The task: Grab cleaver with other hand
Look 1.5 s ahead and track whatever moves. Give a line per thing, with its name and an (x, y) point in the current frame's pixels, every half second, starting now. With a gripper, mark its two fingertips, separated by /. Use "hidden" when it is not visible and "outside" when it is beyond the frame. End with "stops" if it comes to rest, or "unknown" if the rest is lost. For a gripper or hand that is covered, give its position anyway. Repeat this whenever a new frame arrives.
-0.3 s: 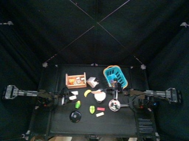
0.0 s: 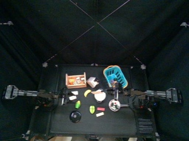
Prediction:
left gripper: (73, 101)/(75, 95) (80, 100)/(82, 93) (90, 98)/(91, 91) (93, 95)/(93, 94)

